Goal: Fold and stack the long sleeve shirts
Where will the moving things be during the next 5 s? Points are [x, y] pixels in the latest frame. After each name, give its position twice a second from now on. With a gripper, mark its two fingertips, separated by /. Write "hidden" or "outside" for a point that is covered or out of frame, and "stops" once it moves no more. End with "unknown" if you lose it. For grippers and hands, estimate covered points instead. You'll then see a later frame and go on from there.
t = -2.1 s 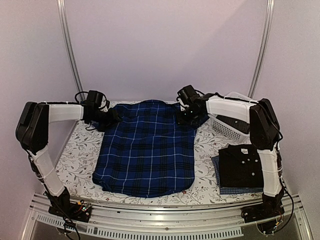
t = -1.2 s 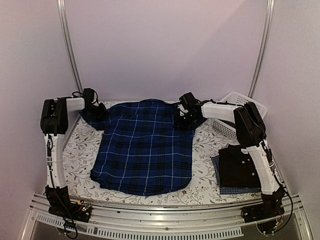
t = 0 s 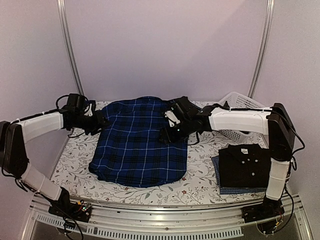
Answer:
robot's left gripper: [104, 128]/[110, 123] [95, 158]/[102, 152] [91, 177]/[102, 171] [93, 180]/[103, 174] [104, 174]/[106, 173] [110, 153]/[110, 153] [98, 179]/[103, 174] [92, 169]/[99, 163] [93, 180]/[100, 174] [92, 168]/[92, 168] [89, 168]/[89, 168]
robot's right gripper: [159, 141]/[169, 138] [163, 180]/[175, 176] [175, 183]/[190, 182] [173, 178]/[186, 178] [175, 178]/[181, 178] [178, 157]/[178, 157] [186, 175]/[189, 175] [178, 171]/[191, 169] [186, 178]/[197, 177] [183, 171]/[192, 172] [177, 176]/[187, 176]

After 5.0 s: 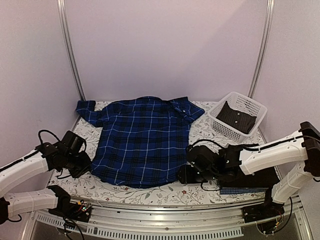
blue plaid long sleeve shirt: [142, 140] [142, 140] [142, 140] [142, 141] [142, 143] [142, 143] [141, 147] [138, 151] stops
robot's left gripper: [89, 168]/[89, 168] [90, 166]/[90, 166] [89, 165]/[89, 165] [89, 164]/[89, 164] [86, 169]/[93, 164] [105, 152]/[112, 147] [111, 165]/[117, 161] [100, 173]/[106, 168] [104, 146]/[114, 140] [112, 138]/[121, 133] [116, 141]/[126, 137]
robot's right gripper: [176, 176]/[186, 175] [181, 179]/[190, 177] [171, 174]/[177, 172] [186, 181]/[186, 181] [188, 186]/[197, 186] [176, 162]/[184, 162] [178, 179]/[185, 179] [178, 187]/[187, 187] [183, 124]/[193, 126] [184, 109]/[193, 111] [184, 118]/[192, 119]

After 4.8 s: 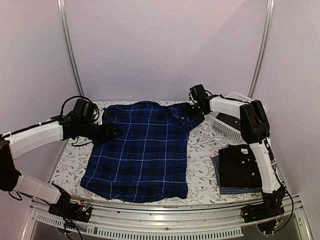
robot's left gripper: [114, 139]/[123, 134] [121, 160]/[130, 155] [116, 173]/[125, 169] [114, 180]/[123, 175] [111, 177]/[122, 173] [116, 164]/[127, 160] [119, 158]/[130, 154] [129, 138]/[140, 134] [141, 118]/[151, 116] [140, 122]/[150, 121] [136, 131]/[143, 129]
robot's right gripper: [183, 113]/[191, 114] [184, 120]/[192, 121] [184, 122]/[192, 123] [184, 126]/[193, 126] [185, 124]/[190, 124] [186, 125]/[191, 125] [188, 126]/[189, 126] [186, 114]/[186, 114] [171, 109]/[171, 109] [160, 115]/[160, 115] [154, 115]/[154, 115]

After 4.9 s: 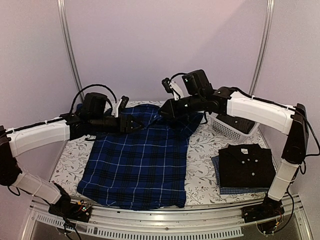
blue plaid long sleeve shirt: [137, 155] [136, 156] [135, 156] [135, 156] [135, 156] [135, 156] [137, 154] [141, 151] [143, 149] [142, 152] [144, 156]
robot's left gripper: [135, 128]/[143, 126] [131, 123]/[137, 124] [135, 122]/[143, 125] [138, 125]/[145, 128] [132, 121]/[132, 121] [131, 139]/[131, 139] [138, 141]/[139, 141] [144, 130]/[144, 130] [134, 108]/[134, 108] [124, 142]/[124, 142] [118, 143]/[118, 143]
robot's right gripper: [158, 113]/[158, 113] [145, 116]/[145, 116] [142, 119]/[142, 119] [140, 117]/[140, 117] [151, 120]/[158, 119] [172, 128]/[176, 129] [182, 134]/[185, 135] [184, 127]/[189, 128] [176, 147]/[183, 147] [175, 173]/[181, 172] [182, 184]/[189, 183]

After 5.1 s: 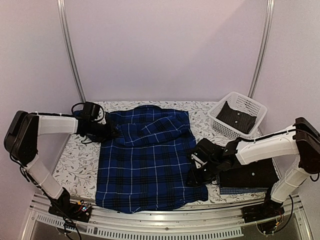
blue plaid long sleeve shirt: [145, 157] [144, 156] [142, 155] [139, 152] [137, 150] [134, 149] [132, 149] [130, 149] [129, 150] [129, 152] [129, 153]
robot's left gripper: [120, 135]/[120, 134] [130, 106]/[130, 106] [138, 93]/[138, 93] [141, 76]/[141, 76] [127, 75]/[127, 75] [111, 80]/[111, 80] [104, 78]/[105, 78] [104, 76]/[104, 76] [98, 80]/[98, 80] [93, 100]/[93, 100] [88, 101]/[88, 101]
robot's right gripper: [186, 185]/[194, 184] [198, 194]/[206, 194] [204, 197]/[210, 198] [200, 192]/[200, 192] [185, 196]/[185, 196] [162, 198]/[162, 198] [155, 194]/[155, 194] [148, 196]/[148, 196] [146, 197]/[146, 197] [145, 198]/[146, 197] [144, 195]/[148, 194]

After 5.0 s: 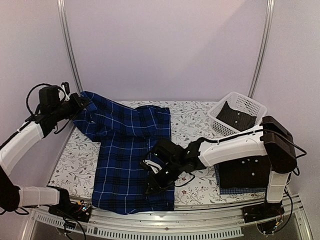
robot's left gripper: [88, 101]/[88, 101] [90, 106]/[90, 106] [90, 106]/[90, 106] [90, 106]/[90, 106] [90, 103]/[90, 103] [90, 103]/[90, 103] [90, 102]/[90, 102] [90, 100]/[90, 100] [88, 113]/[88, 113] [93, 119]/[94, 119] [124, 134]/[124, 134]
robot's right gripper: [144, 194]/[149, 193] [150, 188]/[156, 186] [142, 198]/[151, 193] [147, 200]/[148, 199] [143, 203]/[143, 203] [144, 196]/[151, 193] [162, 194]/[165, 194] [162, 193]/[166, 193] [152, 130]/[156, 131] [152, 123]/[154, 124] [149, 128]/[151, 129]

